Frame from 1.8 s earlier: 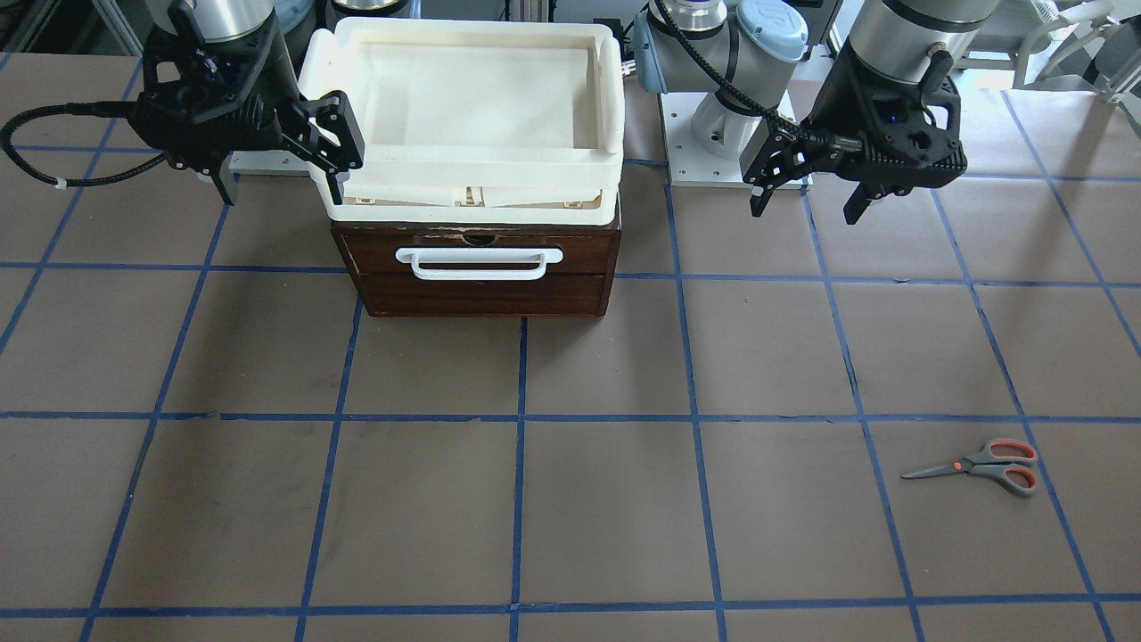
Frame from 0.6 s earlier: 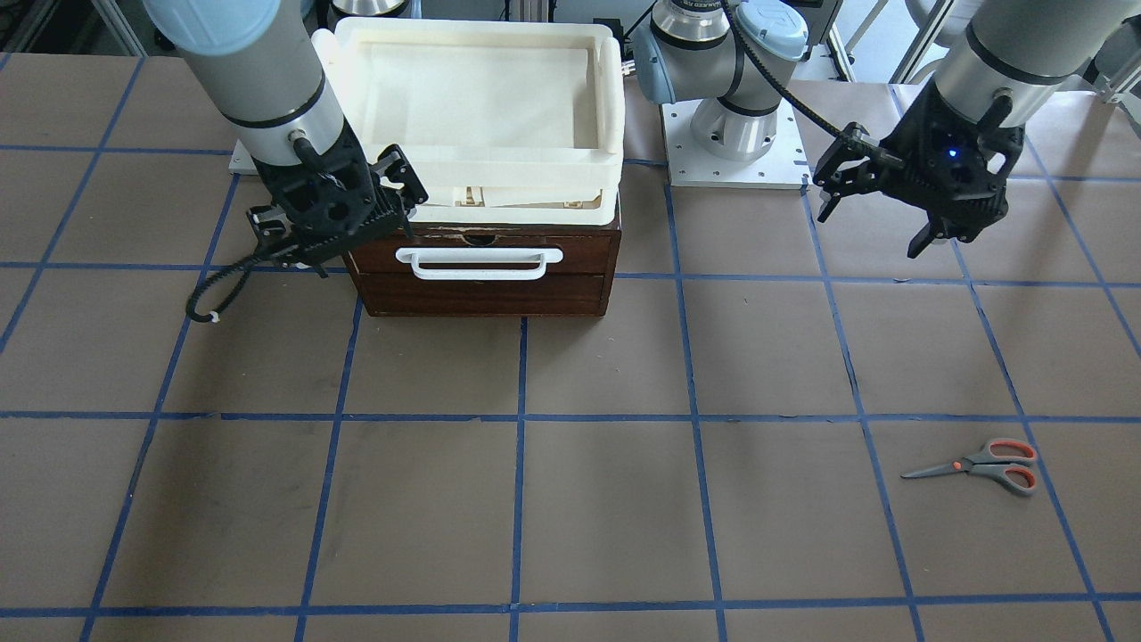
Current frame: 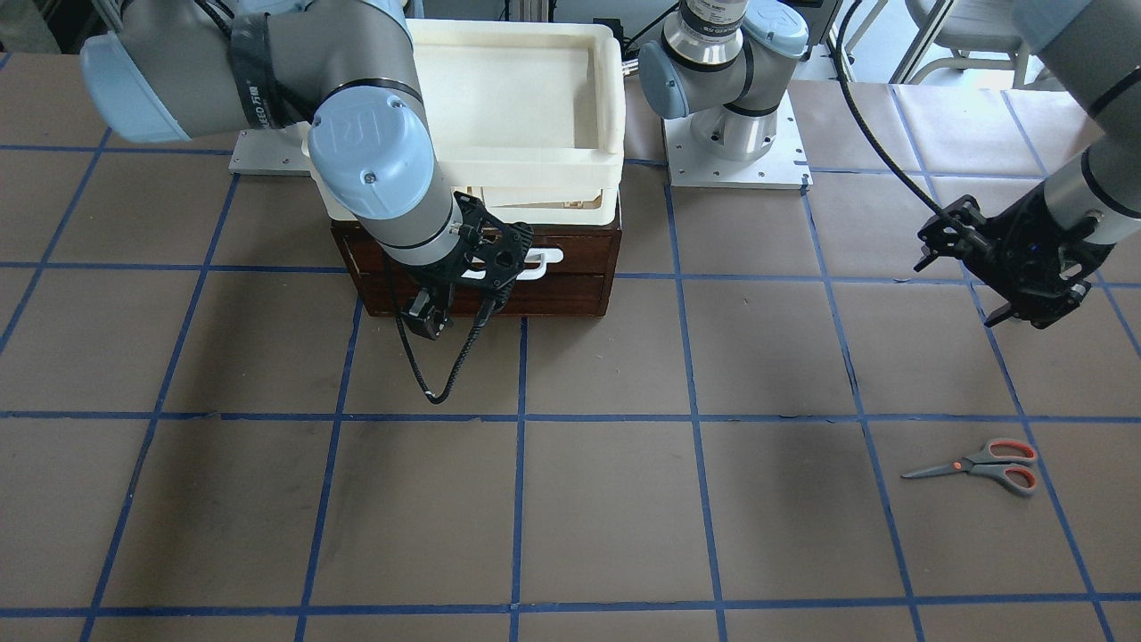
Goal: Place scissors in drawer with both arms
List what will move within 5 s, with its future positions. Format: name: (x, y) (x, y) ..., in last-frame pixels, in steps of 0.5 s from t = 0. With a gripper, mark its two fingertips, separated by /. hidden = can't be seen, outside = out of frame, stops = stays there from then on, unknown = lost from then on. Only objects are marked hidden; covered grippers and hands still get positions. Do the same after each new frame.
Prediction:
wooden drawer with white handle: (478, 207) (478, 207) (478, 207) (478, 207) (478, 207) (478, 213) (478, 221) (478, 228) stops
robot's left gripper: (979, 318)/(914, 268) (1004, 383)/(949, 329) (996, 426)/(951, 369) (995, 461)/(957, 403) (984, 481)/(956, 425) (977, 485)/(955, 428) (973, 485)/(954, 428) (975, 489)/(958, 436) (974, 487)/(964, 453) (977, 482)/(970, 461) (980, 478)/(973, 457)
robot's right gripper: (474, 252)/(445, 317) (476, 254)/(475, 323) (478, 250)/(482, 317) (477, 255)/(481, 320) (477, 262)/(480, 328) (481, 282)/(484, 347) (464, 298)/(462, 364) (464, 315)/(460, 381) (460, 309)/(455, 375) (460, 300)/(456, 367) (461, 310)/(459, 371)

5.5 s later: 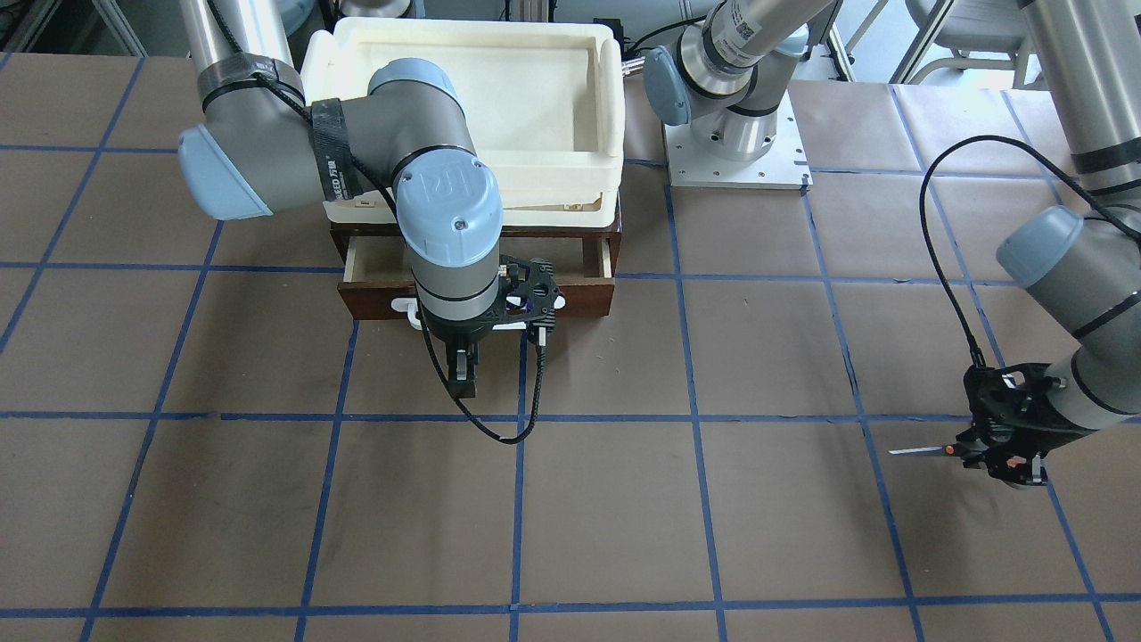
orange and grey scissors: (970, 451) (956, 443) (943, 435) (938, 433) (934, 431) stops
wooden drawer with white handle: (478, 241) (478, 251) (478, 261) (479, 277) (479, 292) (477, 298) (474, 304) (473, 310) (473, 312) stops
robot's left gripper: (965, 465)/(958, 443) (960, 457)/(953, 435) (938, 451)/(933, 427) (932, 447)/(927, 424) stops
robot's right gripper: (464, 327)/(463, 382) (463, 334)/(462, 389) (465, 352)/(464, 409) (469, 367)/(468, 424) (468, 388)/(466, 443) (453, 400)/(450, 457) (453, 406)/(450, 462) (455, 412)/(451, 468) (455, 415)/(452, 472) stops

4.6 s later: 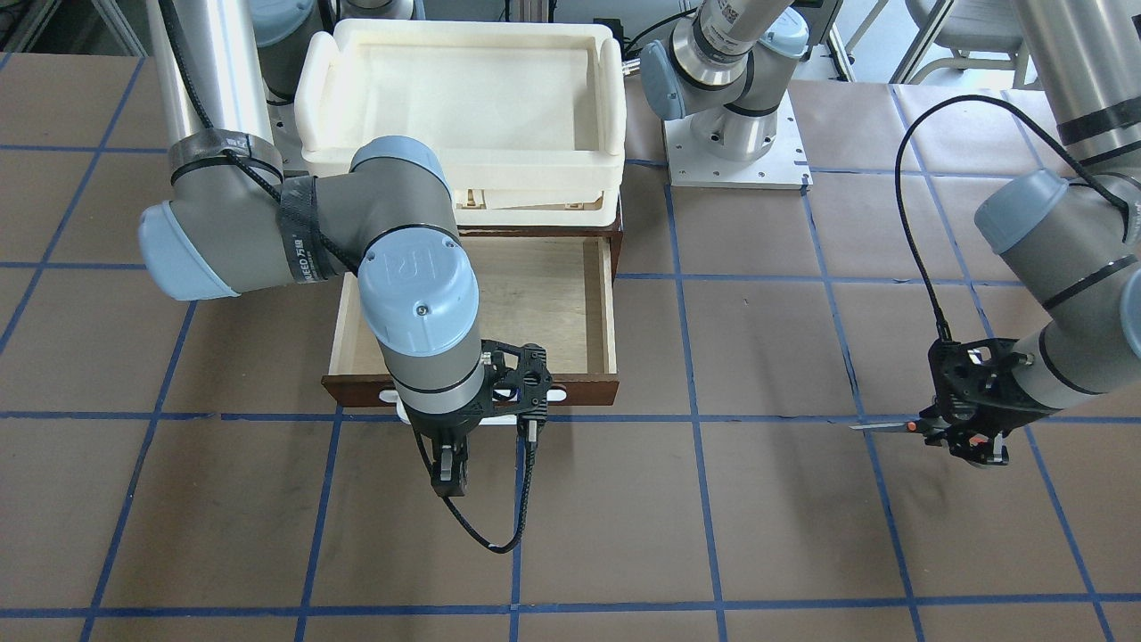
orange and grey scissors: (931, 426) (931, 426) (927, 420) (917, 400) (893, 379) (784, 348) (675, 316) (572, 288) (532, 301) (517, 307) (502, 312)
robot's left gripper: (926, 441)/(921, 418) (926, 441)/(921, 418) (926, 441)/(921, 418) (929, 436)/(924, 413) (897, 396)/(892, 371) (783, 348)/(778, 322) (652, 311)/(648, 285) (569, 298)/(565, 274) (528, 310)/(523, 287) (505, 312)/(501, 290) (498, 322)/(495, 300)
robot's right gripper: (458, 420)/(455, 478) (461, 422)/(457, 479) (458, 410)/(451, 482) (406, 383)/(378, 461) (342, 278)/(269, 340) (308, 203)/(206, 231) (307, 187)/(205, 194) (320, 178)/(220, 181) stops

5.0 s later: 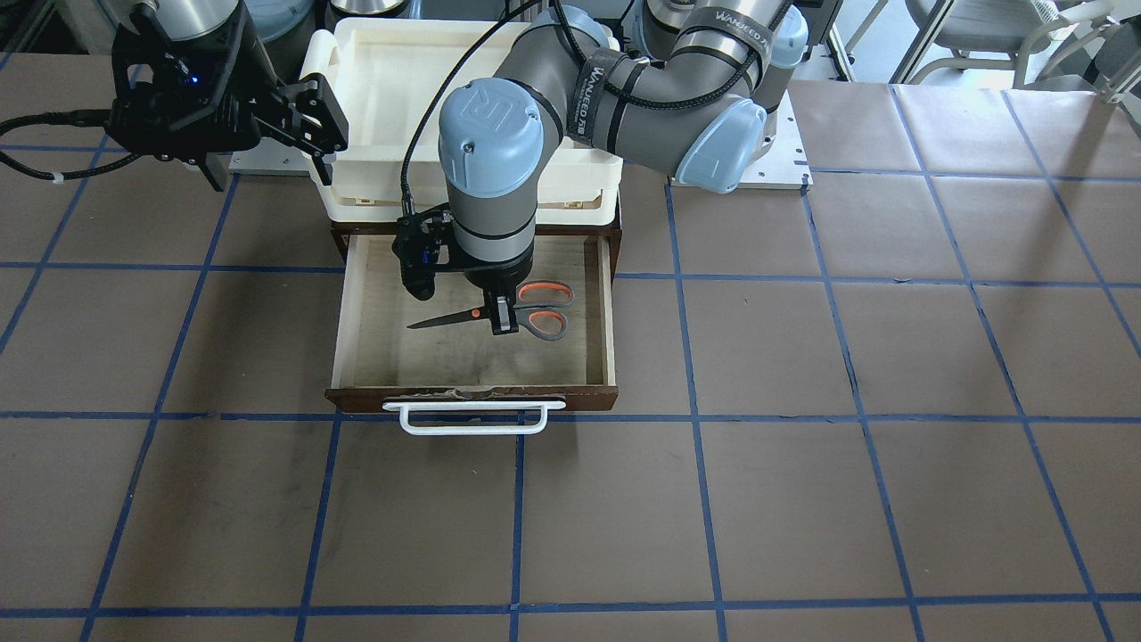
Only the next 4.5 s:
robot's left gripper: (499, 322)/(495, 300) (493, 320)/(490, 299) (494, 323)/(491, 301) (491, 334)/(486, 295) (505, 338)/(490, 283) (620, 326)/(575, 282) (736, 271)/(660, 242) (785, 208)/(695, 198) (790, 187)/(701, 182) (794, 204)/(705, 197)

